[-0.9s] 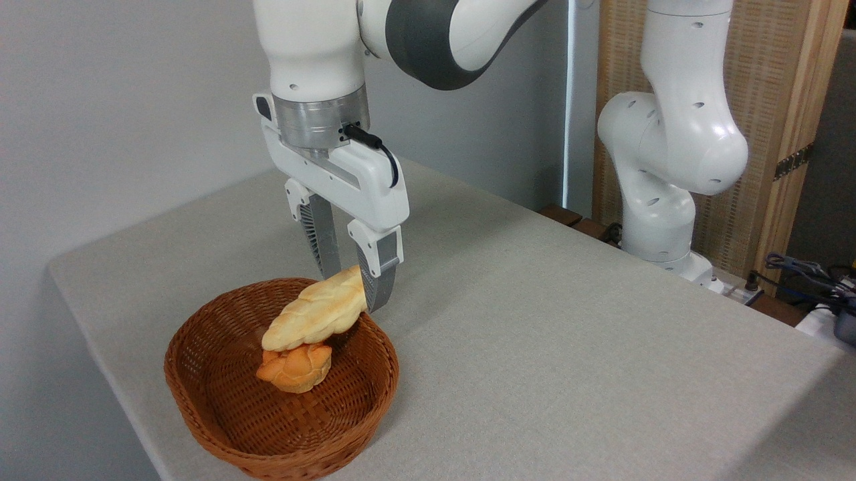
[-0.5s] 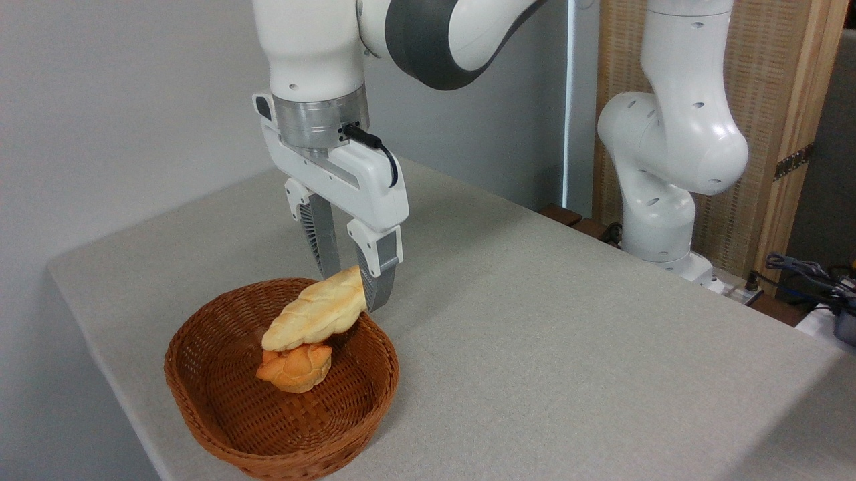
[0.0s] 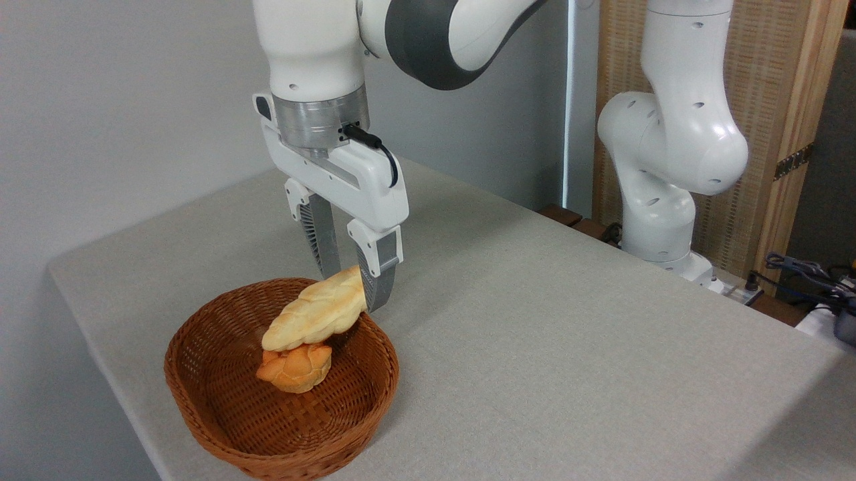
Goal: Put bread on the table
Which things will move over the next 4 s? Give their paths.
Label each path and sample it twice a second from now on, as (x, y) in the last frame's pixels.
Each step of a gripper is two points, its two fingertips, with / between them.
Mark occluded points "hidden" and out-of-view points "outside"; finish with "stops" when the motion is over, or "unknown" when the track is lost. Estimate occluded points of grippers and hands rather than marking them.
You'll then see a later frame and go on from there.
long pale bread loaf: (322, 307) (322, 307) (322, 307) (322, 307) (321, 307) (325, 298) (358, 261) (416, 261) (404, 279)
robot gripper: (332, 281)/(374, 310) (323, 281)/(365, 312) (315, 281)/(356, 315) (308, 282)/(348, 317) (310, 288)/(343, 318) (318, 284)/(342, 308) (351, 246)/(375, 270) (407, 247)/(432, 270) (391, 263)/(420, 290)

